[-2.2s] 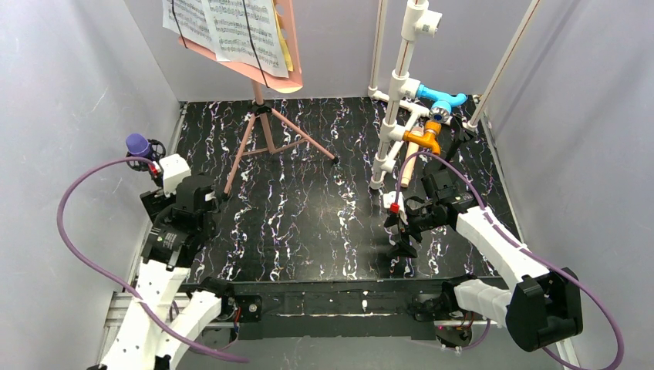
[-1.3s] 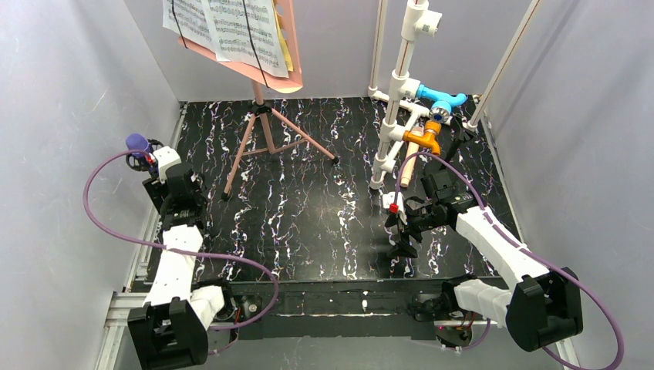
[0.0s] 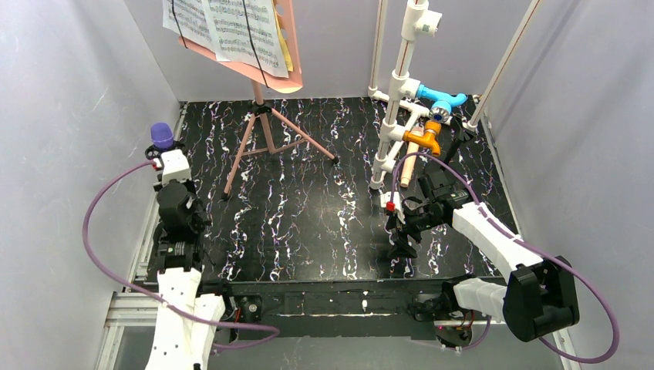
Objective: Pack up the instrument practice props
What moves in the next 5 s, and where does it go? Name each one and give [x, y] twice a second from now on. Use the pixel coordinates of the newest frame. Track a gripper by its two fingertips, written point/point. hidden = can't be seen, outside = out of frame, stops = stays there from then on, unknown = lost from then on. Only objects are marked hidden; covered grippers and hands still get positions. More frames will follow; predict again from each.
purple toy microphone: [166, 153] [201, 167] [233, 179] [259, 186] [275, 189] [284, 191] [309, 198] [339, 206] [355, 201] [364, 202] [375, 217]
black tripod microphone stand with ring mount: [179, 196] [201, 211] [223, 222] [246, 224] [259, 226] [266, 227] [285, 230] [306, 234] [319, 227] [327, 226] [335, 238]
robot's left gripper: [171, 180]/[172, 180] [203, 190]/[204, 190] [226, 201]/[228, 202] [253, 207]/[254, 207] [268, 208]/[268, 209] [275, 210]/[276, 211] [304, 221]/[304, 222] [328, 220]/[329, 221] [341, 206]/[342, 207] [346, 217]/[347, 219] [362, 231]/[362, 232]
robot's right gripper: [387, 257]/[386, 230] [387, 257]/[386, 230] [387, 257]/[386, 230] [387, 257]/[386, 231] [387, 257]/[386, 231] [390, 258]/[388, 232] [392, 258]/[390, 232] [394, 258]/[391, 231] [397, 246]/[392, 215] [404, 225]/[401, 190] [400, 223]/[396, 189]

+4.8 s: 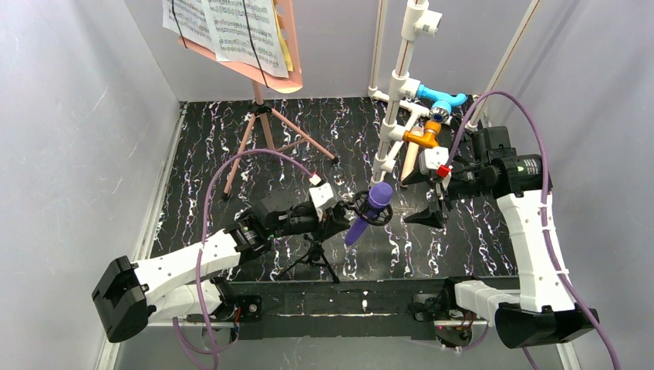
purple toy microphone: [369, 213] [382, 221] [389, 219] [392, 217] [403, 186] [411, 165] [414, 167] [417, 176] [422, 188] [421, 194] [410, 196]
black tripod microphone stand with ring mount: [330, 235] [341, 241] [343, 239] [344, 239] [340, 233] [331, 231] [319, 229] [310, 229] [307, 230] stops
robot's left gripper: [351, 223]/[351, 224] [364, 229]/[364, 230] [369, 229]/[369, 230] [370, 229]/[370, 230] [358, 225]/[359, 226] [344, 221]/[345, 222] [321, 218]/[322, 220] [312, 222]/[312, 223] stops
robot's right gripper: [403, 220]/[401, 184] [399, 227]/[395, 194] [397, 227]/[393, 197] [396, 216]/[394, 198] [408, 180]/[409, 161] [427, 152]/[430, 134] [434, 152]/[437, 138] [431, 174]/[434, 165] [442, 179]/[445, 174] [435, 176]/[441, 175] [418, 180]/[426, 181]

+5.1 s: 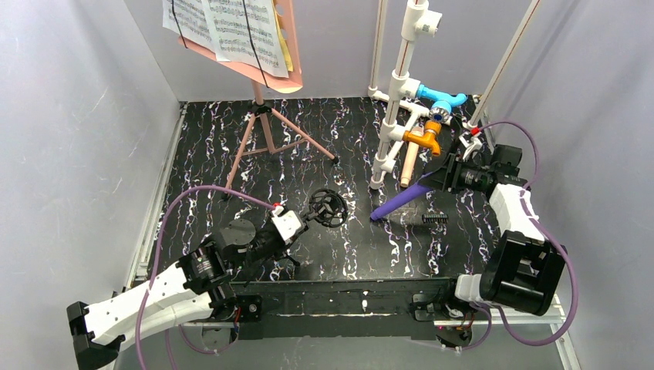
purple toy microphone: [407, 196] [405, 193] [419, 208] [428, 218] [422, 215] [416, 212] stops
robot's left gripper: [308, 223]/[309, 224] [308, 224]/[309, 225] [308, 223]/[309, 225] [309, 224]/[309, 225] [308, 224]/[309, 225] [307, 224]/[308, 225] [308, 224]/[309, 225] [310, 222]/[310, 223] [312, 224]/[312, 225] [320, 223]/[321, 224] [324, 221]/[324, 222]
robot's right gripper: [419, 181]/[427, 181] [421, 170]/[430, 173] [430, 179]/[442, 183] [431, 182]/[444, 186] [429, 183]/[447, 189] [430, 179]/[451, 180] [421, 190]/[440, 189] [416, 197]/[433, 195] [409, 204]/[426, 202] [407, 201]/[423, 194] [406, 204]/[422, 196]

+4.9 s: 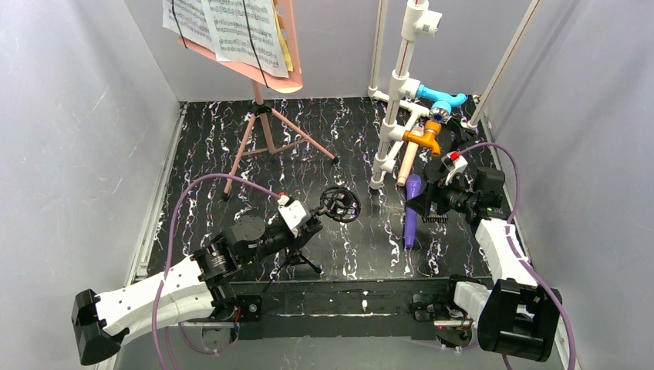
black tripod microphone stand with ring mount: [316, 232] [318, 231] [318, 231] [319, 233] [323, 236] [327, 235] [329, 232] [334, 221] [342, 211] [351, 207] [358, 205]
robot's left gripper: [322, 222]/[323, 224] [324, 222]/[324, 224] [323, 222]/[323, 223] [324, 223]/[325, 224] [331, 226]/[332, 227] [336, 224]/[337, 225] [338, 221]/[338, 222] [339, 207]/[339, 208] [348, 188]/[349, 189] [358, 185]/[359, 186] [349, 180]/[360, 190]
robot's right gripper: [406, 202]/[422, 195] [406, 206]/[422, 195] [392, 220]/[401, 205] [386, 250]/[386, 223] [392, 264]/[385, 233] [385, 258]/[378, 225] [366, 256]/[363, 224] [346, 238]/[349, 208] [341, 225]/[345, 199] [339, 222]/[341, 206] [342, 217]/[343, 212]

